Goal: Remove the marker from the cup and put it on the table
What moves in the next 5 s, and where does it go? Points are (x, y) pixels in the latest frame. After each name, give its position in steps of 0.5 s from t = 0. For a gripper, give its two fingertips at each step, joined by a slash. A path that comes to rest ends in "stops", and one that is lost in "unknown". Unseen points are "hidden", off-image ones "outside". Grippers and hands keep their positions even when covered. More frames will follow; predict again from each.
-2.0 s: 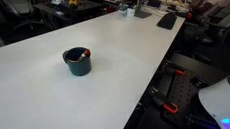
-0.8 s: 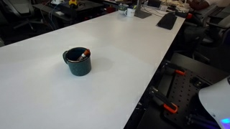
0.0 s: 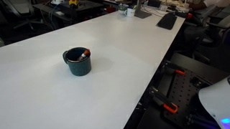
gripper: outside outside outside outside outside (115, 1)/(95, 8) (105, 11)/(85, 19) (103, 13)/(83, 22) (101, 21)/(81, 31) (92, 35)/(74, 45) (91, 40)/(74, 49)

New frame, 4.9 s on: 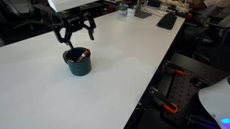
gripper: (91, 40)/(73, 49) (93, 42)/(76, 52) (92, 47)/(80, 54) (89, 49)/(84, 52) (88, 48)/(84, 50) (88, 48)/(84, 50) (84, 45)/(80, 47) (67, 30)/(61, 31) (72, 28)/(59, 31) (85, 31)/(64, 39) (91, 36)/(73, 44)

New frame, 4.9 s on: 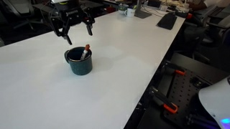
gripper: (90, 35)/(71, 43) (94, 38)/(77, 47) (98, 40)/(81, 50) (98, 43)/(86, 50) (95, 47)/(92, 48) (97, 43)/(88, 48) (96, 37)/(79, 46) (95, 42)/(83, 49) (90, 44)/(86, 47) (88, 43)/(84, 46) (87, 43)/(83, 45)

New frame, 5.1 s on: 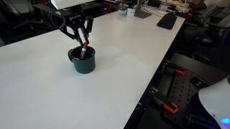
white marker with orange cap: (83, 54) (81, 52) (84, 54) (85, 56) (86, 56) (86, 56) (84, 55) (85, 56) (88, 54) (88, 54) (86, 53)
gripper: (87, 43)/(82, 45) (78, 38)/(73, 39) (74, 33)/(67, 34) (85, 34)/(67, 40) (93, 38)/(75, 46) (97, 39)/(80, 48) (100, 40)/(84, 48) (100, 41)/(86, 49) (97, 45)/(91, 49) (94, 45)/(90, 47) (94, 44)/(89, 47)

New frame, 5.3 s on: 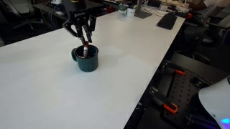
white marker with orange cap: (86, 52) (90, 54) (90, 54) (90, 54) (89, 54) (89, 54) (89, 54) (91, 52) (92, 50) (92, 51) (90, 54)
gripper: (90, 42)/(85, 44) (82, 35)/(77, 37) (89, 37)/(78, 41) (94, 37)/(77, 44) (93, 38)/(78, 45) (95, 39)/(85, 45) (98, 42)/(90, 48) (97, 45)/(93, 49) (95, 44)/(93, 46) (95, 44)/(92, 46) (94, 43)/(90, 46)

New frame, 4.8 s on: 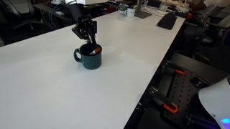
gripper: (94, 44)/(91, 46) (93, 41)/(85, 46) (91, 38)/(79, 46) (94, 43)/(83, 50) (93, 45)/(87, 49) (93, 38)/(80, 46) (91, 41)/(83, 47) (92, 43)/(84, 48) (92, 47)/(90, 49) (97, 46)/(89, 52) (97, 47)/(91, 52)

